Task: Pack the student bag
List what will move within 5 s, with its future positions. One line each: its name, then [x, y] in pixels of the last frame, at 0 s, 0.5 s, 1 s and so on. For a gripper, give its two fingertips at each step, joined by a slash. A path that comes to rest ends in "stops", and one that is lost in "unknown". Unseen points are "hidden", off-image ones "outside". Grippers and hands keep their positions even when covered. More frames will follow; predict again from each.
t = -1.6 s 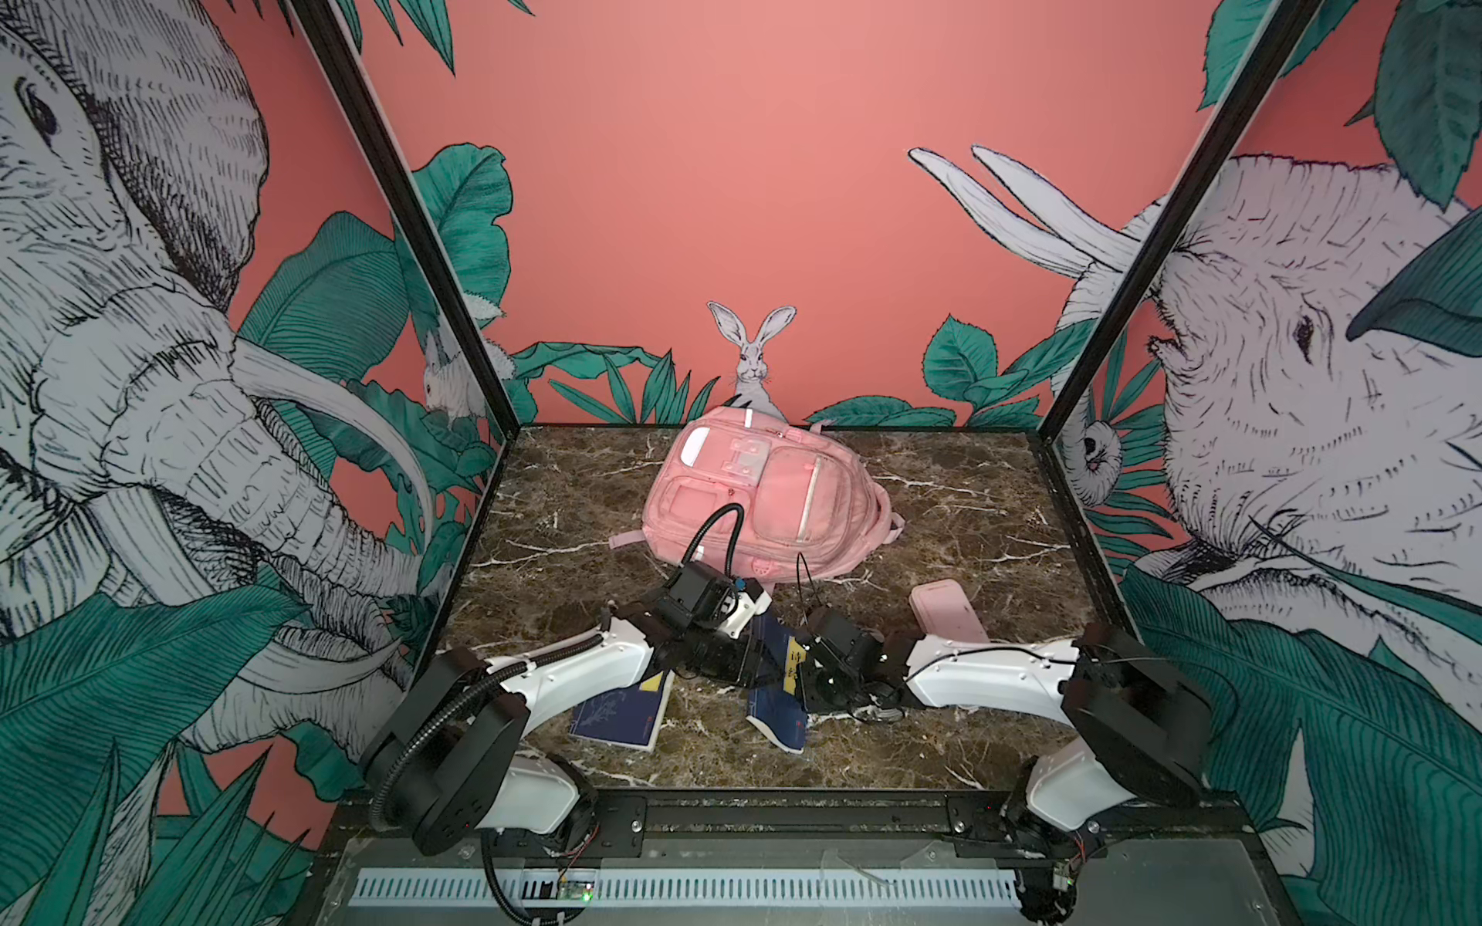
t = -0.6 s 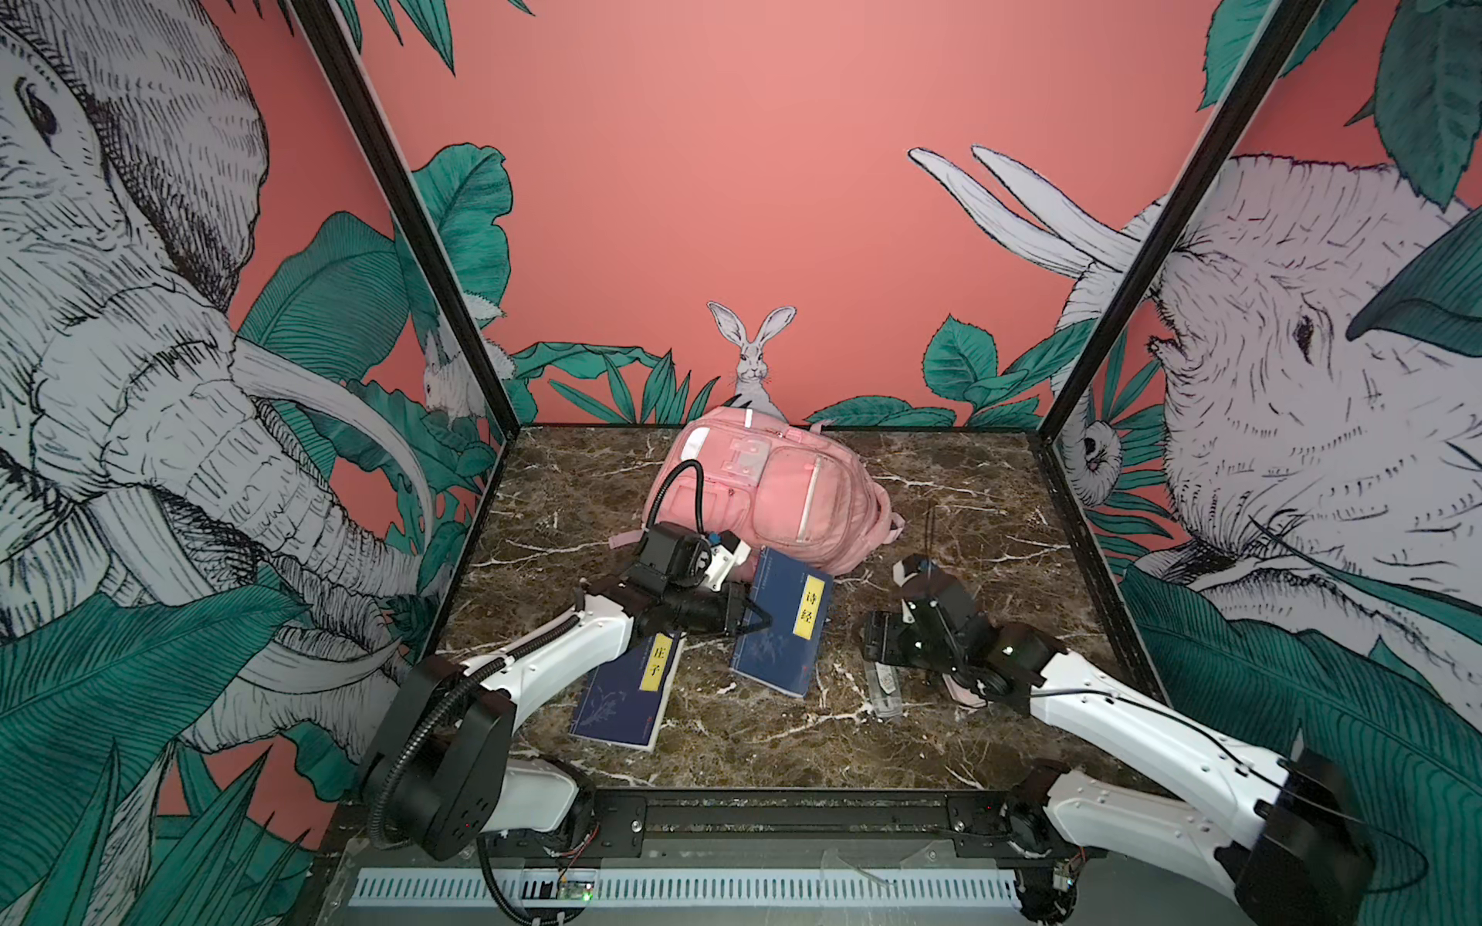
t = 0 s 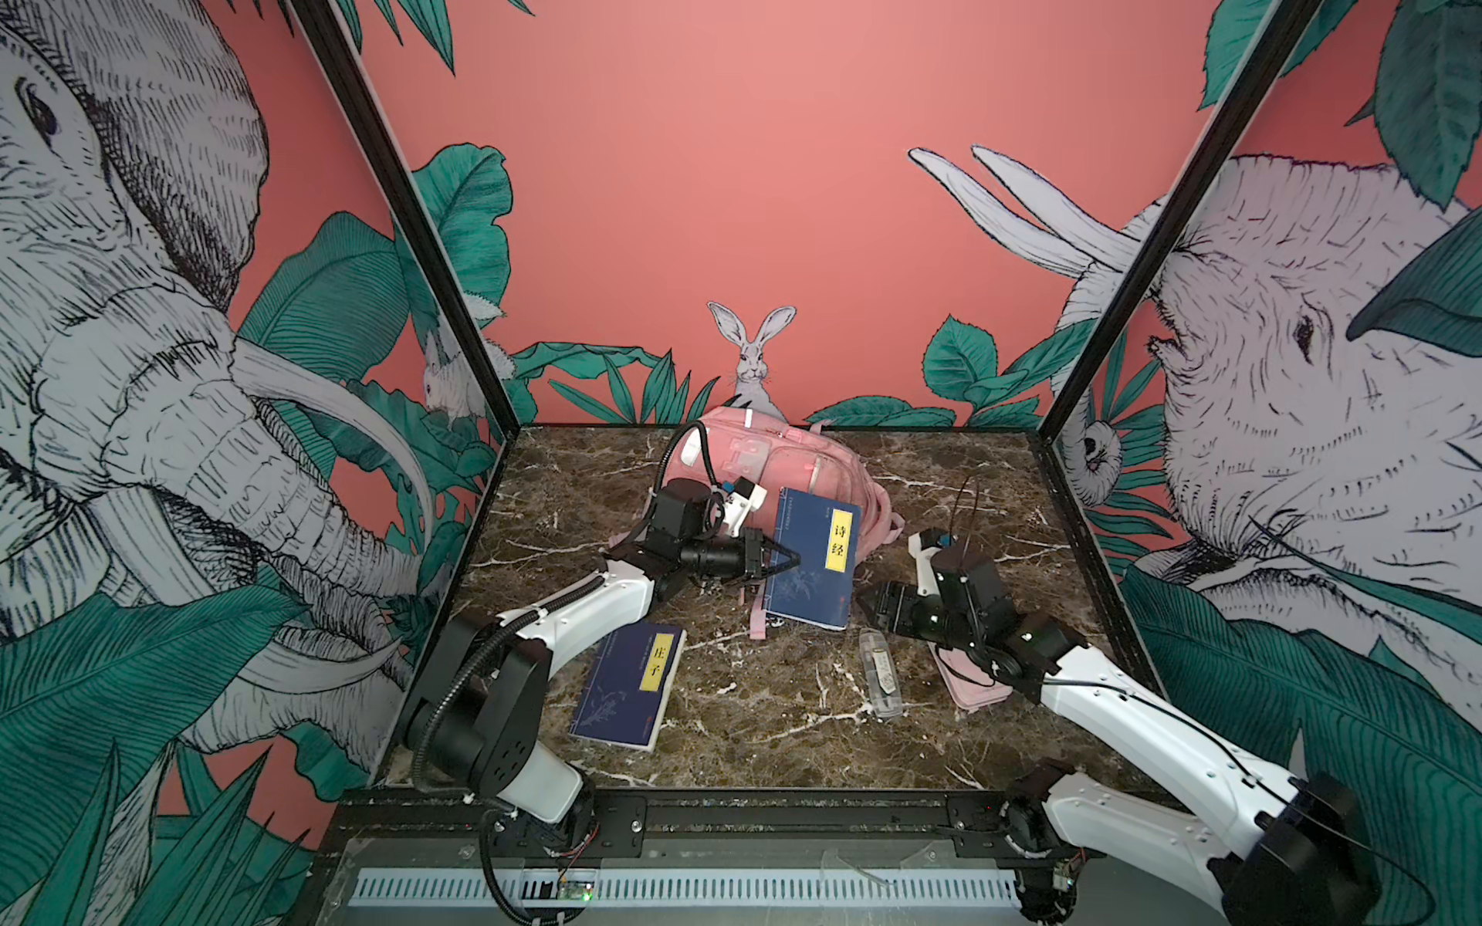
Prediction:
blue book with yellow label: [813, 558] [820, 545] [825, 536] [819, 541] [815, 547] [847, 547] [903, 547] [926, 562] [934, 571] stops
robot's left gripper: [798, 563]/[799, 563] [808, 546]/[810, 546] [811, 542]/[813, 541] [805, 549]/[806, 548] [798, 558]/[800, 557] [791, 556]/[805, 551] [808, 532]/[827, 532] [829, 523]/[848, 532] [820, 524]/[842, 546] [815, 520]/[830, 538] [822, 523]/[823, 524]
robot's right gripper: [858, 596]/[896, 605] [853, 561]/[884, 574] [837, 552]/[861, 567] [836, 545]/[846, 555] [840, 553]/[842, 554] [859, 548]/[861, 550] [949, 552]/[951, 554] [964, 568]/[966, 570] stops

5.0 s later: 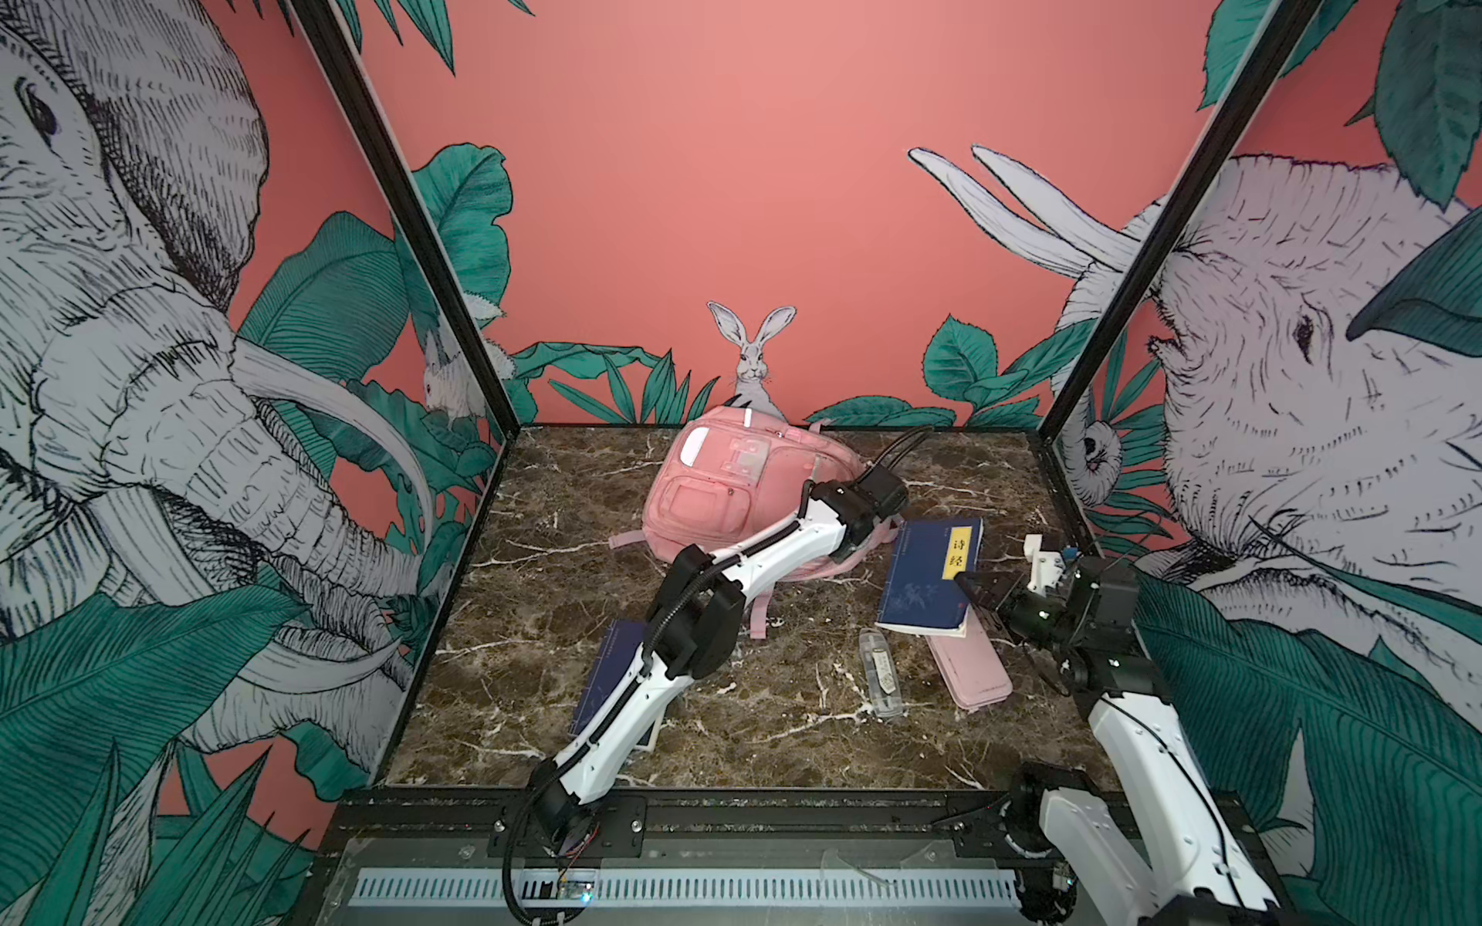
blue book with yellow label: [931, 576] [917, 558] [899, 537] [861, 508] [815, 502] hidden hidden hidden hidden hidden hidden
robot's left gripper: [822, 523]/[823, 524] [792, 496]/[793, 496] [779, 477]/[780, 477] [782, 471]/[782, 471] [779, 474]/[780, 474] [778, 475]/[779, 475] [780, 472]/[780, 472] [780, 468]/[781, 468] [780, 469]/[781, 469] [806, 487]/[807, 487] [825, 513]/[826, 513]
robot's right gripper: [957, 577]/[959, 579] [952, 563]/[953, 565] [928, 542]/[929, 545] [885, 502]/[886, 504] [815, 496]/[816, 498] [768, 486]/[769, 488] [753, 501]/[754, 503] [747, 510]/[756, 522] [793, 500]/[807, 517] [872, 508]/[888, 526] [897, 531]/[918, 547]

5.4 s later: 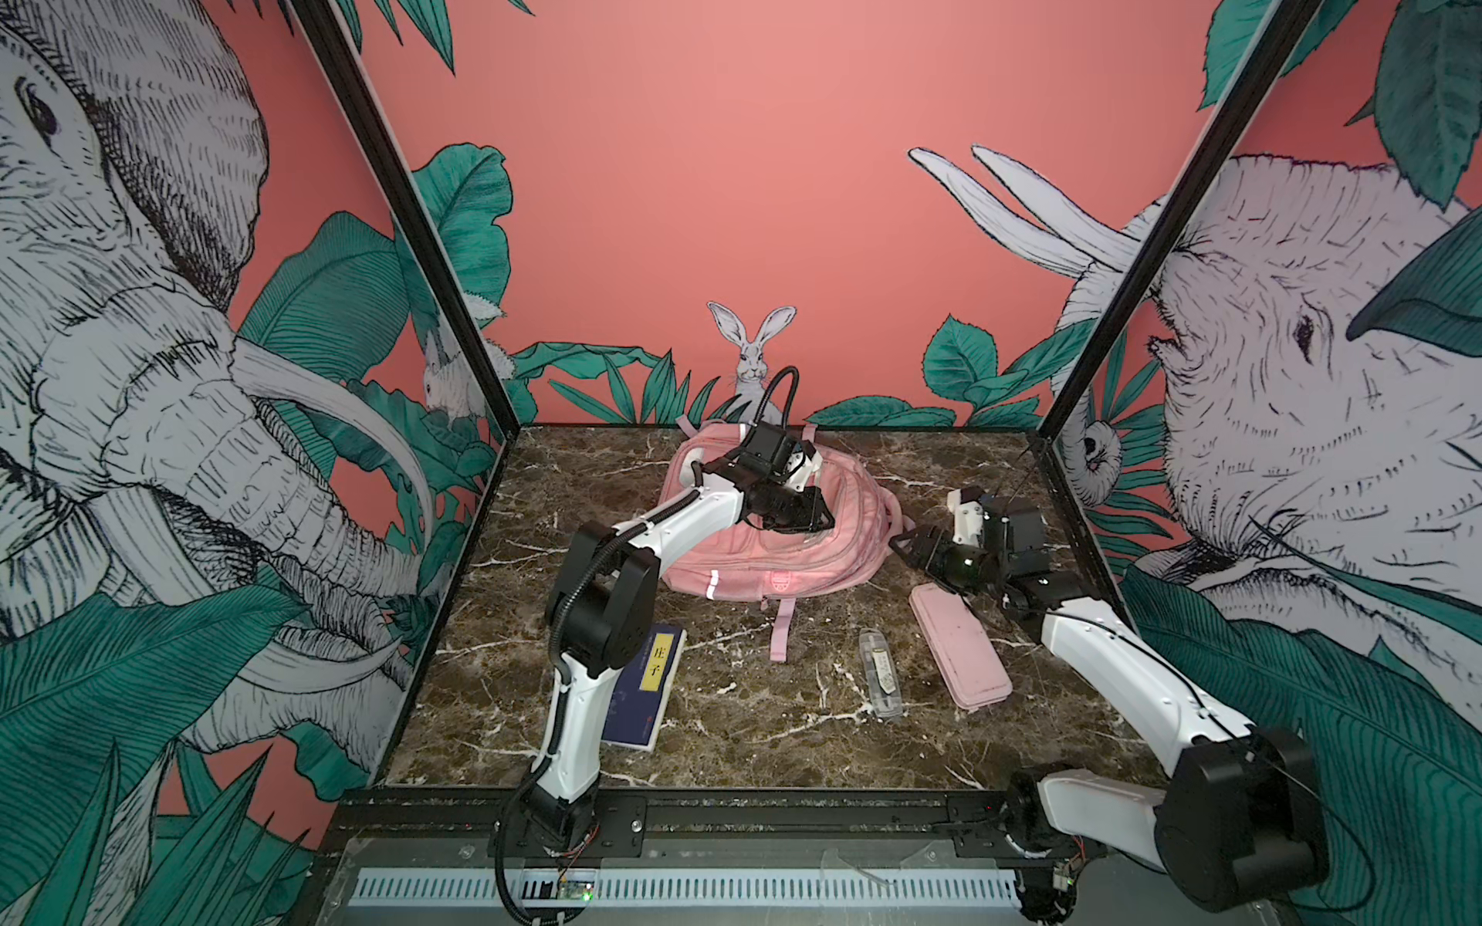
blue book with yellow label: [630, 683] [630, 683] [630, 683] [630, 683] [630, 683] [643, 683] [667, 685] [695, 685] [704, 683] [713, 681] [718, 679]
robot's left gripper: [824, 522]/[835, 522] [772, 528]/[798, 528] [634, 606]/[671, 597] [598, 686]/[635, 666] [584, 679]/[622, 658] [602, 673]/[634, 653] [630, 682]/[657, 660] [656, 690]/[684, 671] [666, 692]/[695, 677] [674, 684]/[703, 673] [684, 679]/[710, 672]
robot's right gripper: [890, 542]/[912, 557] [863, 555]/[886, 566] [804, 594]/[829, 599] [742, 622]/[768, 620] [720, 643]/[747, 638] [711, 653]/[738, 647] [711, 679]/[738, 673] [711, 680]/[737, 674] [730, 677]/[751, 669] [744, 674]/[752, 671] [747, 672]/[756, 669]

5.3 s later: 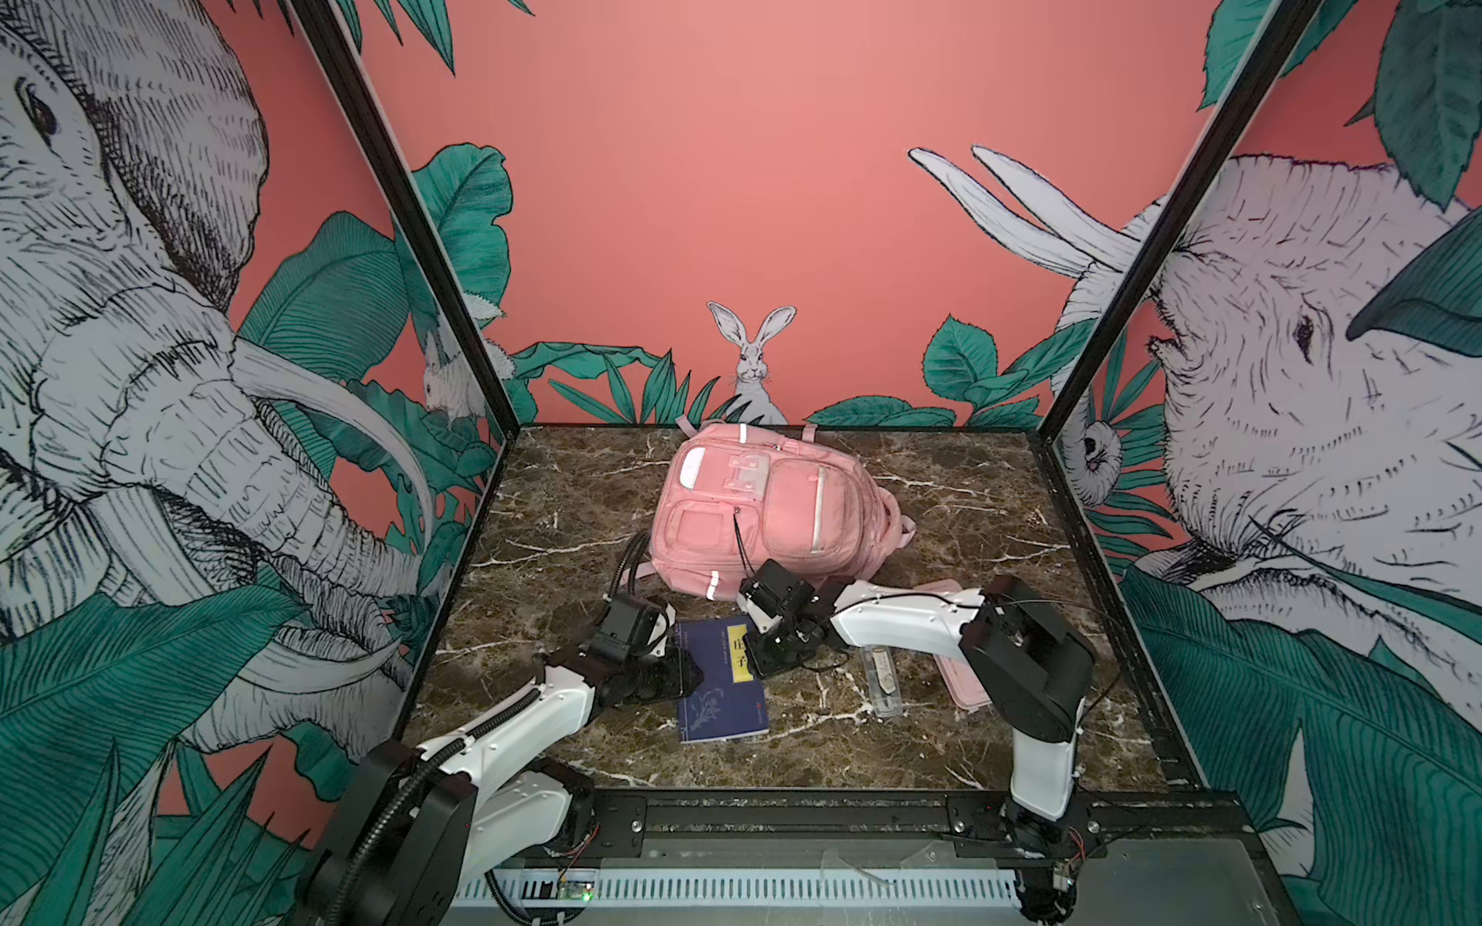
blue book with yellow label: [720, 678] [724, 681] [728, 678] [731, 674] [735, 662] [759, 630] [782, 598] [792, 586] [792, 586] [790, 584] [804, 579]
robot's left gripper: [687, 681]/[708, 677] [691, 685]/[704, 682] [697, 677]/[710, 673] [708, 672]/[718, 670] [721, 659]/[723, 659] [751, 612]/[754, 612] [776, 588]/[778, 587] [778, 585]/[780, 585] [774, 588]/[775, 587] stops
robot's right gripper: [748, 671]/[758, 668] [748, 671]/[759, 667] [748, 671]/[760, 667] [745, 671]/[760, 666] [757, 671]/[780, 665] [818, 591]/[842, 595] [811, 589]/[831, 596] [802, 583]/[814, 591] [812, 584]/[817, 588] stops

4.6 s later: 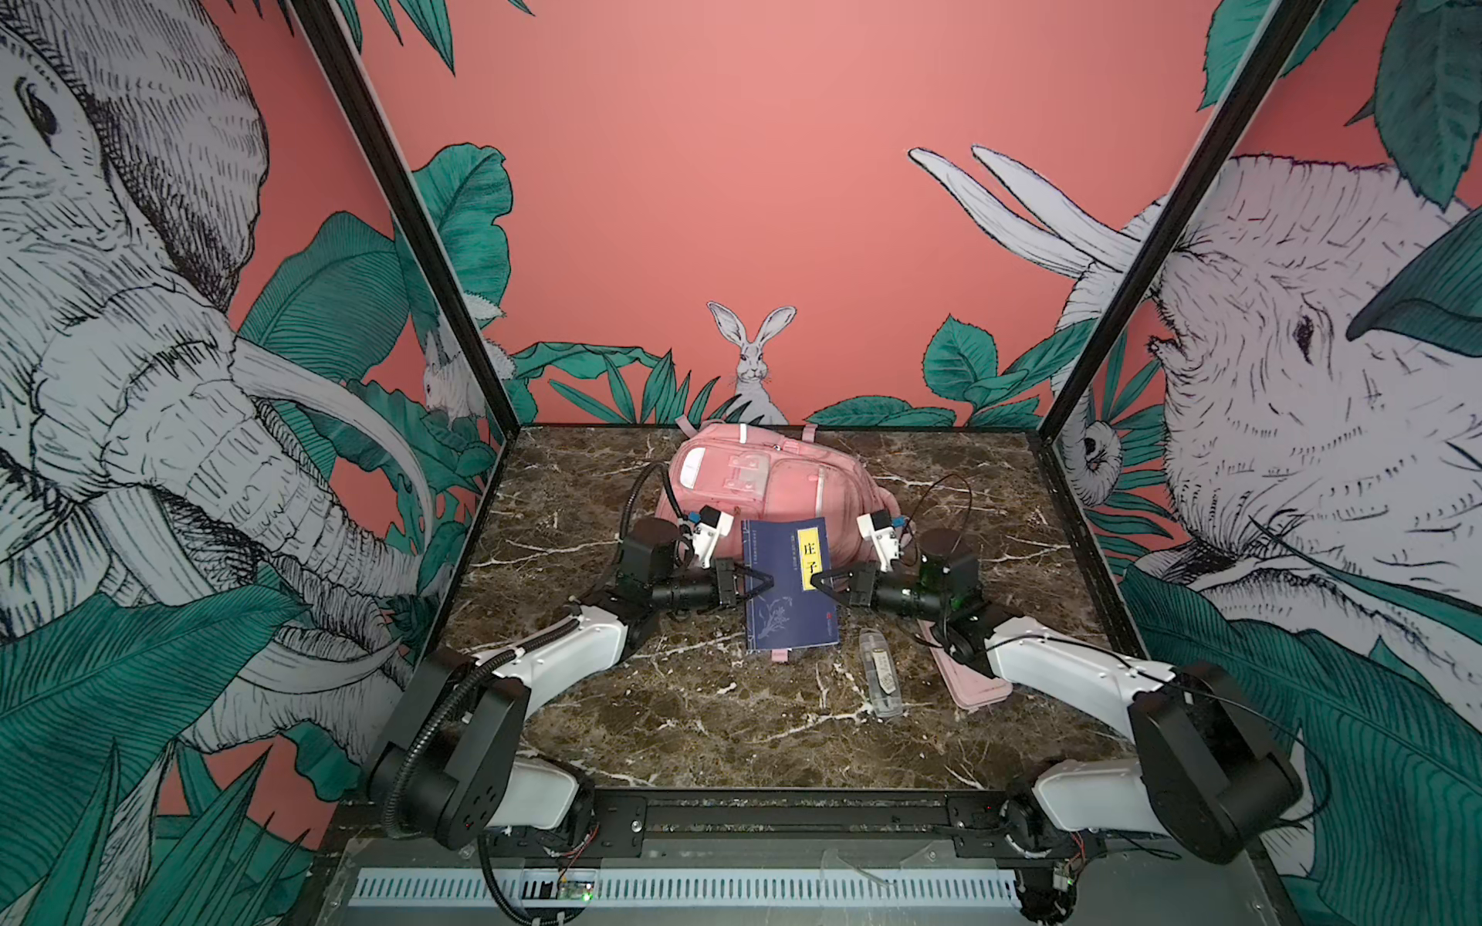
blue book with yellow label: [790, 583] [809, 578] [885, 554] [948, 554] [959, 562] [956, 567] [954, 569] [944, 566] [907, 555] [867, 537] [827, 514]
robot's left gripper: [772, 587]/[774, 586] [764, 588]/[776, 586] [758, 553]/[775, 554] [804, 534]/[823, 538] [861, 540]/[885, 554] [858, 545]/[877, 559] [871, 560]/[873, 561] [865, 533]/[866, 533] [829, 505]/[829, 505] [819, 506]/[819, 506] [814, 500]/[814, 500]
robot's right gripper: [811, 582]/[812, 583] [825, 578]/[826, 579] [905, 553]/[907, 555] [975, 553]/[977, 555] [983, 563]/[984, 565] [978, 570]/[980, 572] [978, 570]/[979, 572] [974, 568]/[975, 571] [928, 552]/[929, 554] [895, 536]/[897, 539] [840, 511]/[841, 513]

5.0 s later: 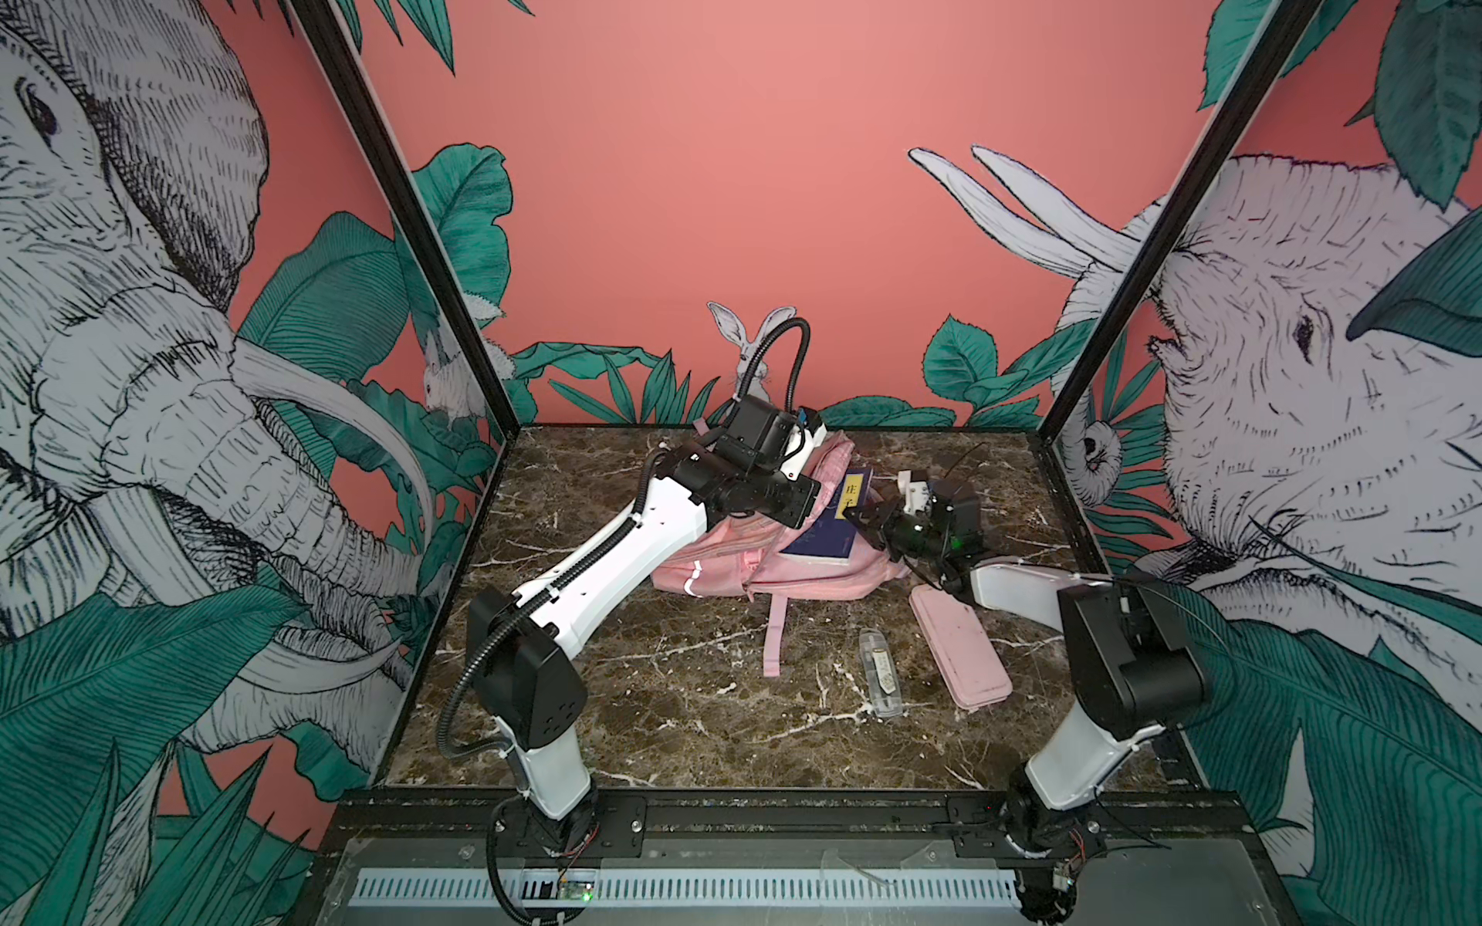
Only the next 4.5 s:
robot's left gripper: [814, 500]/[814, 500] [814, 502]/[814, 502] [813, 504]/[813, 504] [813, 504]/[814, 504] [814, 506]/[814, 506] [813, 506]/[813, 506] [814, 507]/[814, 507] [816, 508]/[816, 508] [832, 521]/[832, 521] [846, 548]/[857, 552]
robot's right gripper: [844, 512]/[844, 515] [792, 501]/[793, 503] [760, 498]/[761, 501] [755, 502]/[757, 509] [754, 500]/[760, 518] [762, 509]/[769, 523] [766, 512]/[767, 513] [774, 520]/[779, 530] [832, 529]/[843, 540] [877, 573]/[897, 581]

